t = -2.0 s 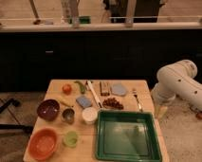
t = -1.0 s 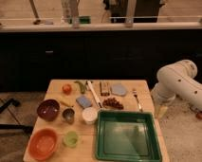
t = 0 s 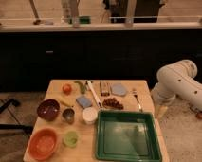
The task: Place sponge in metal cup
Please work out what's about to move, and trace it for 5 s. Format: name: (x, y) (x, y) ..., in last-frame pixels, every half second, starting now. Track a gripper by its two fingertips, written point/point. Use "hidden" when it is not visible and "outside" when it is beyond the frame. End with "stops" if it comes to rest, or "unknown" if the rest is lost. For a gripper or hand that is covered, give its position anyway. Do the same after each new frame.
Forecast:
robot's right gripper: (157, 117)/(150, 94) (157, 117)/(150, 94) (148, 115)/(145, 92) (132, 109)/(133, 89) (119, 106)/(121, 87) (119, 106)/(121, 87) (114, 105)/(117, 86) (96, 102)/(103, 83) (90, 102)/(98, 84) (86, 104)/(95, 86) (84, 103)/(93, 86)

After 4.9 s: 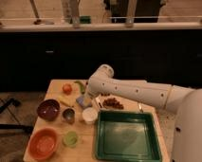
robot's right gripper: (84, 103)/(93, 86) (84, 103)/(93, 86) (82, 108)/(89, 90) (83, 108)/(89, 91) (79, 109)/(85, 92) (78, 110)/(84, 94) (81, 109)/(87, 93) (84, 111)/(90, 95) (85, 112)/(89, 99) (86, 107)/(87, 104) (86, 105)/(87, 104)

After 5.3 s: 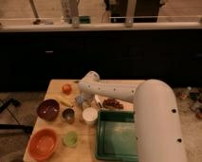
blue sponge: (82, 100) (81, 97) (75, 94) (68, 97) (66, 99) (64, 101) (63, 104) (63, 107) (63, 111) stops
robot's right gripper: (86, 104)/(87, 103) (87, 102)/(87, 101) (84, 96)/(84, 95) (74, 98)/(74, 97) (72, 99)/(72, 98) (73, 101)/(73, 100) (71, 102)/(70, 101) (69, 106)/(68, 105) (70, 108)/(69, 108) (71, 111)/(69, 109) (74, 114)/(66, 106)

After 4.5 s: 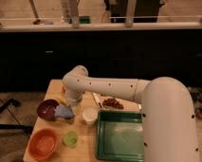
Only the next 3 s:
robot's right gripper: (71, 111)/(69, 109) (74, 114)/(66, 106) (77, 117)/(64, 102) stops

